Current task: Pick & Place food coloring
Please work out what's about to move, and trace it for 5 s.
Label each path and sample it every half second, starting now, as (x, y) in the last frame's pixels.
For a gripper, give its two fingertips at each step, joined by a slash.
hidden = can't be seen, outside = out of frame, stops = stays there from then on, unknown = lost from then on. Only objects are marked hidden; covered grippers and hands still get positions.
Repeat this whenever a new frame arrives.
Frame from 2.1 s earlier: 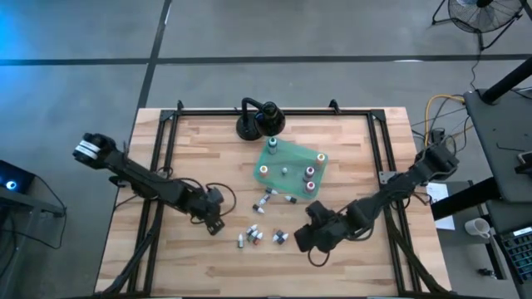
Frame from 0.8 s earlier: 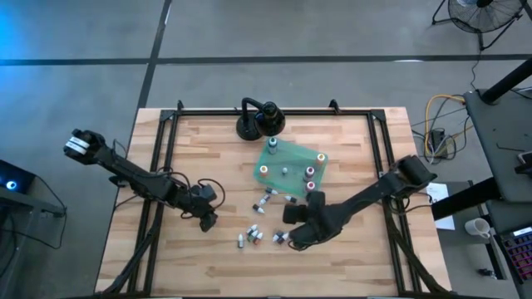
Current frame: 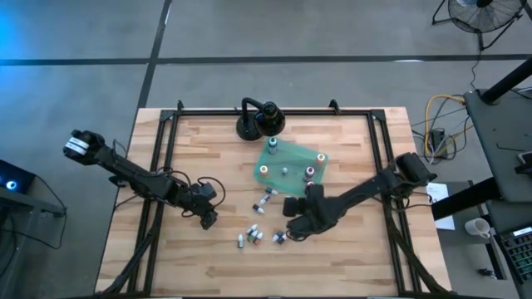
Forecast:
robot's right gripper: (302, 201)/(306, 202) (302, 195)/(306, 195) (302, 191)/(306, 191) (297, 194)/(301, 193) (297, 227)/(300, 224) (290, 209)/(300, 208) (285, 198)/(297, 197) (280, 203)/(291, 203) (282, 198)/(293, 199) (288, 198)/(296, 200) (291, 198)/(295, 199)

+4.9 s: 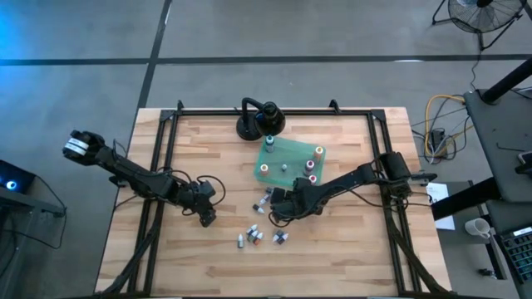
small dark dropper bottle with white cap: hidden hidden hidden hidden (340, 265) (343, 270) (345, 275) (343, 276) stops
robot's right gripper: (291, 199)/(294, 200) (292, 202)/(295, 202) (291, 208)/(293, 208) (305, 234)/(307, 234) (343, 275)/(345, 274) (346, 286)/(348, 285) (349, 284)/(351, 282) (347, 283)/(349, 281) (341, 285)/(349, 280) (327, 279)/(336, 274) (297, 257)/(302, 248)

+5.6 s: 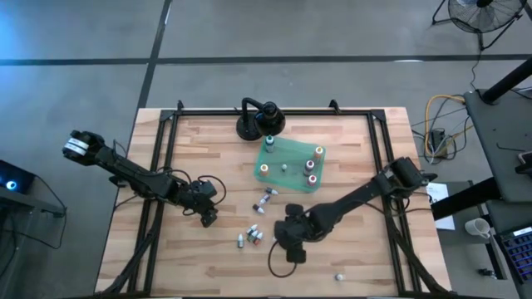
robot's right gripper: (284, 242)/(284, 231) (289, 242)/(286, 232) (286, 245)/(283, 235) (287, 243)/(284, 236) (289, 239)/(288, 236) (339, 257)/(340, 254) (350, 260)/(352, 258) (350, 262)/(352, 260) (345, 262)/(349, 259) (337, 259)/(344, 253) (328, 252)/(335, 244)

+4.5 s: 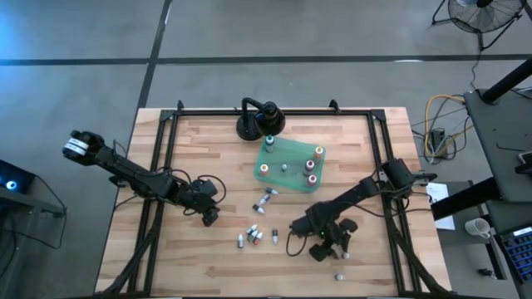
robot's right gripper: (337, 259)/(344, 253) (328, 252)/(335, 244) (295, 243)/(298, 231) (286, 245)/(281, 234) (284, 240)/(276, 232) (277, 237)/(268, 231) (287, 239)/(277, 237) (280, 242)/(271, 240) (278, 238)/(269, 235) (279, 236)/(271, 232) (280, 234)/(277, 232)

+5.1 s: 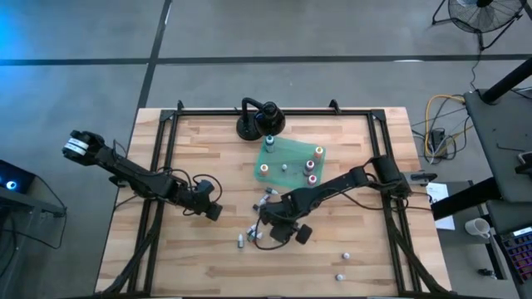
robot's right gripper: (281, 234)/(278, 232) (287, 233)/(285, 230) (291, 240)/(291, 235) (288, 240)/(285, 231) (284, 238)/(280, 228) (282, 236)/(278, 227) (296, 226)/(292, 216) (294, 226)/(289, 217) (296, 225)/(292, 218) stops

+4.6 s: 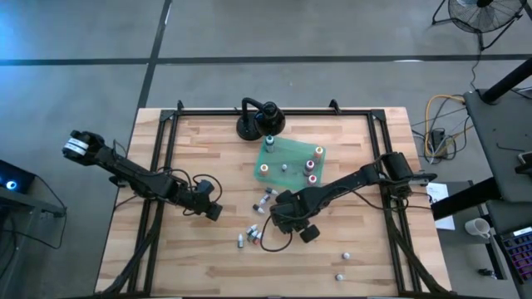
robot's right gripper: (293, 225)/(290, 220) (294, 225)/(292, 222) (307, 225)/(307, 223) (351, 237)/(352, 235) (371, 240)/(373, 237) (369, 245)/(371, 243) (368, 245)/(370, 243) (367, 245)/(369, 243) (366, 246)/(368, 242) (365, 246)/(368, 243) (358, 246)/(360, 243)

